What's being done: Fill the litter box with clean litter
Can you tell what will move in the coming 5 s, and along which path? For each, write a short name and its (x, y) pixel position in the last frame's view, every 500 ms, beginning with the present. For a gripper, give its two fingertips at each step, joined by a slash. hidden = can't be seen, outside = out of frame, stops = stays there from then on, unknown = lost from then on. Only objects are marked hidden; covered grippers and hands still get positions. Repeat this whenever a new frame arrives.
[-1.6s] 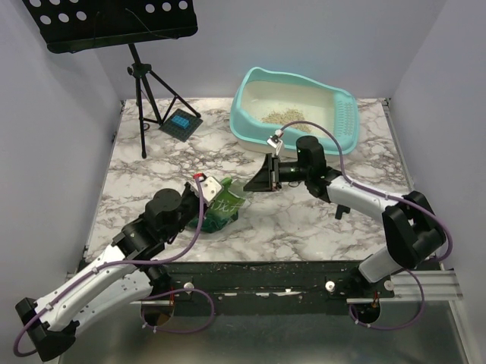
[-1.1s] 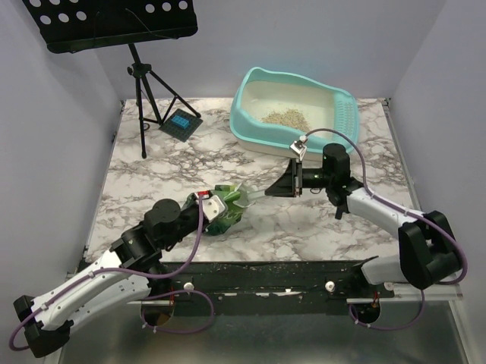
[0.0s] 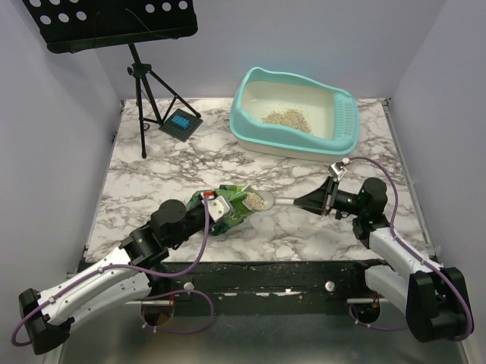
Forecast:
teal litter box: (293, 116) (293, 116) (293, 116) (293, 116) (293, 116) (293, 116) (293, 116) (293, 116) (292, 117) (289, 133) (288, 138)
clear plastic scoop: (266, 200) (266, 199) (267, 197) (273, 179) (281, 139) (289, 120) (295, 108) (307, 123) (313, 130) (297, 149) (301, 145)
robot's left gripper: (233, 202)/(233, 202) (232, 200)/(232, 200) (225, 194)/(225, 194) (219, 190)/(219, 190) (217, 189)/(217, 189) (217, 189)/(217, 189) stops
robot's right gripper: (295, 201)/(294, 203) (299, 206)/(298, 208) (302, 206)/(301, 208) (307, 190)/(305, 193) (314, 154)/(312, 157) (314, 115)/(313, 119) (307, 102)/(310, 106) (320, 120)/(325, 122) (326, 131)/(331, 132) (298, 153)/(303, 153) (315, 145)/(321, 144)

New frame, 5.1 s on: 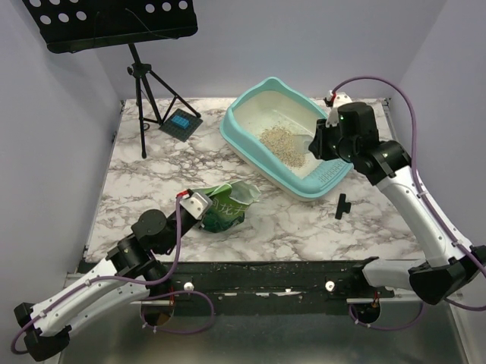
clear plastic scoop: (304, 143) (285, 159) (267, 178) (253, 191) (242, 196) (233, 202) (225, 206) (219, 208) (222, 209) (234, 206) (245, 204)
robot's left gripper: (217, 193)/(217, 193) (218, 193)/(218, 193) (218, 193)/(218, 193) (218, 193)/(218, 193) (220, 191)/(220, 191) (217, 188)/(217, 188) (217, 188)/(217, 188) (218, 191)/(218, 191) (221, 196)/(221, 196) (225, 196)/(225, 196) (230, 195)/(230, 195)
robot's right gripper: (313, 146)/(319, 145) (306, 160)/(311, 158) (294, 180)/(297, 178) (279, 184)/(282, 182) (259, 189)/(263, 188) (252, 188)/(256, 187) (239, 197)/(243, 197) (234, 205)/(236, 206) (243, 206)/(244, 208) (264, 202)/(264, 203) (282, 198)/(282, 200)

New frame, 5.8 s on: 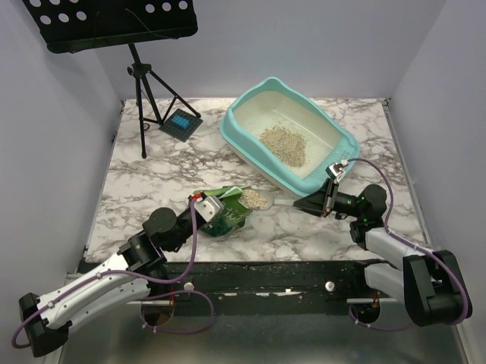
clear plastic scoop: (263, 200) (264, 200) (266, 197) (268, 189) (270, 180) (277, 152) (288, 127) (307, 125) (307, 127) (290, 148) (264, 179)
robot's left gripper: (227, 194)/(227, 194) (227, 194)/(227, 194) (225, 193)/(225, 193) (220, 189)/(220, 189) (214, 183)/(214, 183) stops
robot's right gripper: (294, 203)/(293, 205) (296, 204)/(295, 206) (298, 205)/(297, 207) (300, 202)/(300, 204) (303, 189)/(302, 192) (303, 153)/(302, 156) (309, 134)/(309, 138) (326, 126)/(330, 129) (317, 126)/(323, 126) (308, 143)/(314, 141) (292, 182)/(295, 179)

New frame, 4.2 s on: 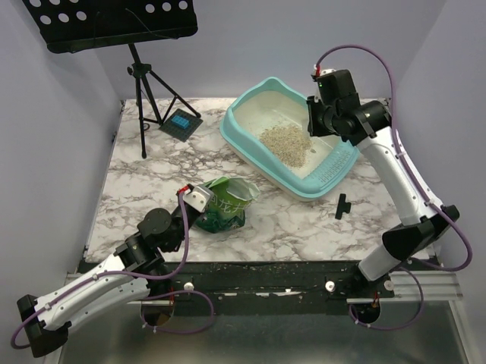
clear plastic scoop: (306, 130) (279, 161) (255, 186) (242, 192) (231, 202) (224, 206) (219, 209) (225, 206) (243, 200) (255, 199) (262, 200)
robot's left gripper: (213, 184)/(213, 184) (213, 184)/(213, 184) (212, 184)/(212, 184) (213, 184)/(213, 184) (213, 184)/(213, 184) (213, 186)/(213, 186) (218, 190)/(218, 190) (222, 191)/(222, 191) (227, 193)/(227, 193) (230, 195)/(230, 195) (232, 195)/(232, 195)
robot's right gripper: (312, 128)/(319, 127) (302, 162)/(307, 160) (285, 180)/(289, 177) (262, 184)/(266, 182) (243, 193)/(247, 192) (235, 201)/(238, 202) (236, 204)/(238, 205) (247, 201)/(248, 202) (271, 194)/(271, 195) (287, 198)/(287, 199) (295, 201)/(295, 203)

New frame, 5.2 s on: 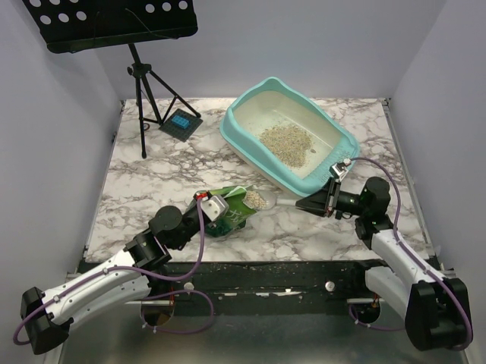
clear plastic scoop: (264, 200) (267, 197) (268, 195) (273, 167) (287, 141) (301, 123) (295, 137) (289, 152) (278, 169) (257, 188) (243, 196)
robot's left gripper: (232, 194)/(232, 194) (225, 192)/(225, 192) (220, 189)/(220, 189) (219, 189)/(219, 189) (218, 190)/(218, 190) (216, 189)/(216, 189) (216, 188)/(216, 188) (216, 188)/(216, 188) (218, 187)/(218, 187) stops
robot's right gripper: (297, 203)/(296, 205) (300, 203)/(300, 205) (302, 201)/(302, 204) (308, 175)/(307, 178) (312, 136)/(312, 140) (317, 131)/(319, 134) (324, 132)/(330, 133) (310, 142)/(316, 141) (301, 174)/(305, 171) (285, 185)/(288, 182) (264, 190)/(268, 188)

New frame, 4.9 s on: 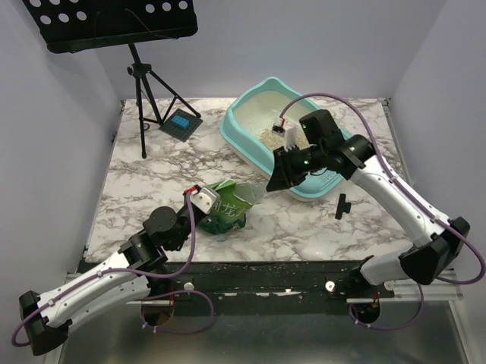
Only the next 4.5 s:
clear plastic scoop: (245, 195) (233, 202) (228, 204) (222, 206) (226, 204) (239, 197) (251, 195) (258, 196) (263, 196) (264, 192)
robot's right gripper: (268, 189)/(271, 186) (248, 193)/(252, 191) (234, 204)/(237, 204) (233, 204)/(235, 205) (250, 196)/(250, 198) (268, 192)/(267, 194) (282, 190)/(282, 192) (292, 197)/(291, 199) (297, 201)/(296, 202) (298, 197)/(298, 199)

